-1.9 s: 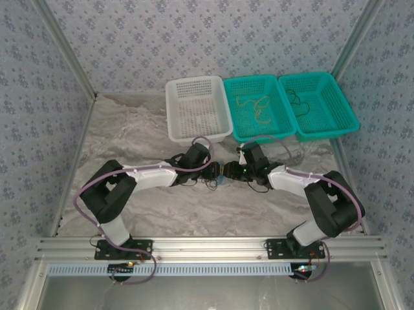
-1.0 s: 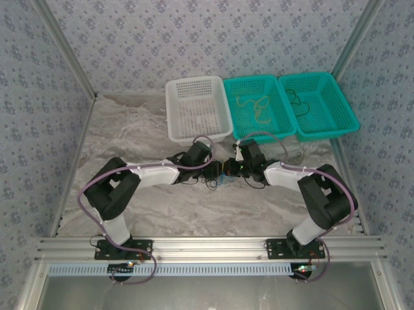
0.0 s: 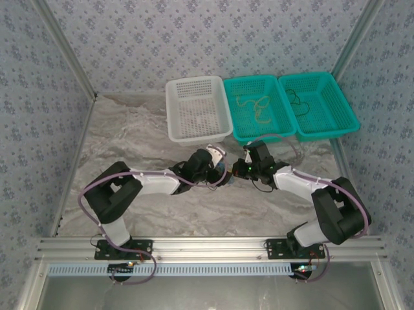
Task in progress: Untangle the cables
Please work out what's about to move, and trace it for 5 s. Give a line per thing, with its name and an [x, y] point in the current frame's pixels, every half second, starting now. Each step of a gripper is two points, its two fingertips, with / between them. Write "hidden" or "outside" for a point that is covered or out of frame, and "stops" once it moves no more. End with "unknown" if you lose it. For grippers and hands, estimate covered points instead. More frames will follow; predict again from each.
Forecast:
blue cable: [226, 169] [229, 168] [234, 161] [239, 158] [238, 157] [235, 156] [232, 154] [228, 152] [225, 148] [221, 140] [217, 130]
blue cable: [226, 178] [228, 178] [228, 177] [228, 177] [226, 176] [223, 174] [222, 173] [220, 172] [219, 171] [219, 170] hidden
short blue cable: [228, 181] [230, 182] [230, 183] [229, 182] [227, 179] [225, 177] [224, 177] [222, 176] [221, 176] [221, 174] hidden
robot's left gripper: [212, 159]/[229, 172] [223, 163]/[233, 170] [224, 171]/[231, 175] [223, 170]/[230, 174] [223, 162]/[232, 168] [234, 152]/[241, 160] [234, 152]/[234, 152] [233, 144]/[233, 144] [231, 138]/[231, 138] [227, 135]/[227, 135] [221, 122]/[221, 122]
robot's right gripper: [233, 169]/[233, 169] [238, 167]/[238, 167] [240, 153]/[240, 153] [253, 148]/[253, 148] [248, 148]/[248, 148] [244, 149]/[244, 149] [237, 149]/[254, 152] [227, 163]/[239, 163] [221, 157]/[226, 157] [218, 156]/[223, 156] [218, 163]/[224, 163]

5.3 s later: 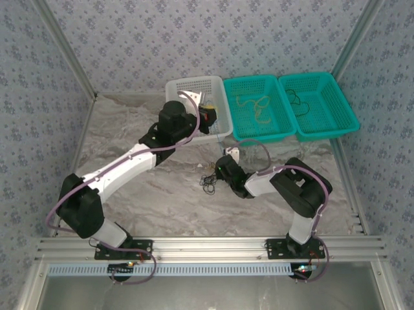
black cable: [209, 183] [215, 183] [220, 184] [224, 184] stops
blue cable: [215, 122] [206, 98] [197, 73] [180, 62] [184, 72] [196, 96] [197, 120] [202, 123] stops
yellow cable: [212, 167] hidden hidden hidden hidden [242, 180] stops
robot's left gripper: [216, 109]/[216, 109] [200, 72]/[201, 72] [187, 33]/[188, 33] [176, 3]/[176, 3] [179, 13]/[180, 13] [192, 44]/[193, 44] [192, 90]/[198, 91] [182, 93]/[204, 98] [193, 114]/[215, 118] [198, 137]/[219, 139] [207, 163]/[226, 166]
robot's right gripper: [220, 164]/[225, 165] [221, 165]/[229, 166] [222, 166]/[231, 167] [225, 165]/[233, 166] [225, 162]/[246, 163] [242, 155]/[266, 158] [252, 155]/[275, 159] [251, 155]/[275, 160] [253, 158]/[275, 165] [250, 160]/[271, 168] [241, 165]/[261, 171]

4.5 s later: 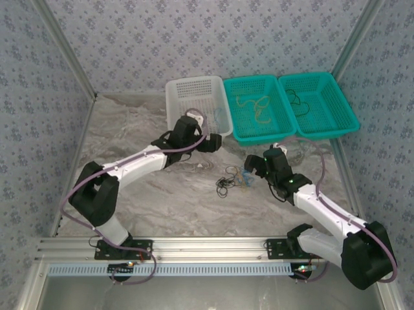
black cable: [226, 183] [226, 183] [226, 183] [226, 183] [226, 183] [224, 180] [222, 176] [221, 175] [220, 176] stops
blue cable: [247, 176] [247, 176] [247, 176] [247, 176] [247, 176] [245, 176] [243, 176] [241, 176] [240, 175] [237, 173] [236, 169]
short blue cable: [247, 181] [247, 181] [247, 181] [247, 181] [247, 181] [246, 180] [244, 180] [243, 180] [242, 179] [241, 178] [239, 172]
yellow cable: [243, 180] [243, 180] [243, 180] [243, 180] [243, 180] [241, 180] [239, 180] [238, 180] [237, 180] [236, 179] [234, 175]
robot's left gripper: [198, 136]/[218, 139] [207, 163]/[226, 165] [215, 171]/[227, 174] [220, 170]/[229, 172] [226, 169]/[230, 169] [228, 168]/[229, 168] [222, 163]/[223, 163] [217, 159]/[218, 159] [216, 160]/[216, 160] [215, 161]/[215, 161] [210, 164]/[217, 165]
robot's right gripper: [251, 160]/[271, 167] [241, 165]/[261, 171] [239, 167]/[258, 173] [238, 166]/[257, 172] [238, 167]/[257, 172] [237, 167]/[257, 172] [234, 172]/[251, 176] [235, 169]/[247, 172] [230, 162]/[240, 164] [233, 158]/[237, 160] [235, 153]/[235, 153]

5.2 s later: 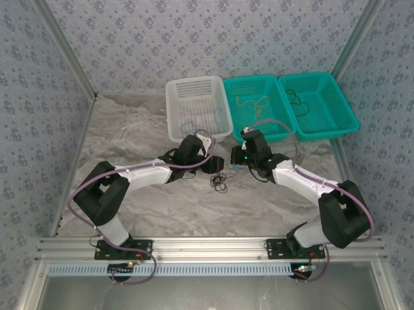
blue cable: [236, 167] [237, 167] [235, 166] [230, 164] [230, 156] [230, 155] [227, 152] [218, 147] [213, 146] [224, 160] [228, 157]
short blue cable: [239, 169] [240, 169] [238, 169] [233, 168] [233, 162] hidden hidden hidden hidden hidden hidden
robot's left gripper: [213, 161]/[223, 163] [224, 160]/[231, 163] [228, 163]/[232, 164] [217, 163]/[217, 163] [220, 156]/[221, 156] [221, 156]/[221, 156] [221, 151]/[221, 151] [206, 136]/[207, 136] [187, 130]/[188, 130] [186, 113]/[188, 113] [209, 138]/[222, 145]
robot's right gripper: [233, 152]/[233, 152] [234, 152]/[234, 152] [233, 150]/[233, 150] [256, 139]/[256, 139] [231, 163]/[243, 165] [224, 161]/[241, 163] [221, 158]/[231, 159] [231, 165]/[231, 165] [233, 163]/[235, 163] [242, 173]/[249, 174] [243, 164]/[243, 164]

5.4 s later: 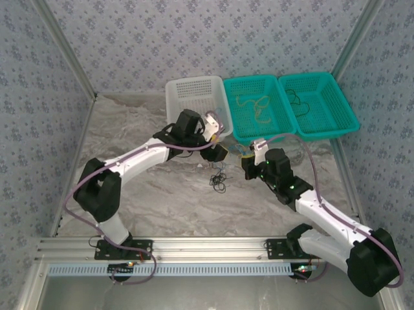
black cable: [219, 180] [219, 177] [219, 175] [219, 173] [220, 169] stops
blue cable: [230, 154] [231, 152] [231, 149] [232, 147] [226, 134] [211, 106] [202, 104] [197, 116] stops
robot's left gripper: [218, 142]/[227, 153] [223, 149]/[229, 156] [222, 146]/[223, 146] [222, 142]/[222, 142] [223, 137]/[223, 137] [205, 108]/[205, 108] [194, 93]/[194, 93] [184, 106]/[205, 105] [194, 117]/[215, 121] [203, 139]/[222, 141] [207, 150]/[227, 150]
robot's right gripper: [243, 157]/[243, 157] [242, 157]/[242, 157] [243, 162]/[255, 161] [237, 169]/[252, 170] [213, 164]/[229, 161] [220, 168]/[222, 168] [215, 164]/[234, 160] [237, 159]/[260, 161] [247, 161]/[265, 167] [243, 166]/[255, 171] [245, 167]/[252, 171]

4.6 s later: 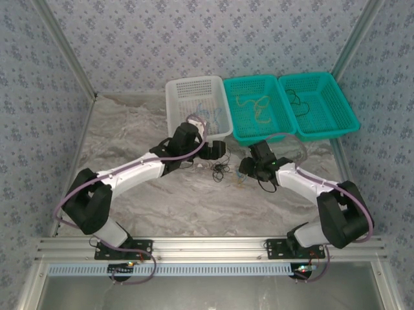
short blue cable: [240, 174] [240, 174] [240, 174] [240, 174] [240, 173] [238, 168] [236, 164] [235, 160] [235, 157] [233, 157] [221, 154]
yellow cable: [239, 181] [239, 181] [239, 181] [239, 181] [239, 181] [237, 176] [235, 174] [234, 170] [233, 169] [231, 170] [223, 170]
robot's left gripper: [204, 144]/[223, 146] [207, 150]/[227, 150] [208, 152]/[227, 151] [208, 152]/[227, 151] [208, 152]/[227, 151] [214, 154]/[231, 158] [223, 153]/[237, 161] [228, 151]/[239, 162] [232, 162]/[236, 166] [230, 168]/[230, 169] [217, 166]/[217, 167]
robot's right gripper: [244, 167]/[254, 171] [246, 167]/[253, 171] [247, 170]/[251, 172] [247, 169]/[251, 171] [246, 169]/[247, 169] [248, 156]/[248, 156] [240, 155]/[240, 155] [238, 151]/[238, 151] [247, 140]/[247, 140] [262, 135]/[262, 135] [290, 135]/[290, 135]

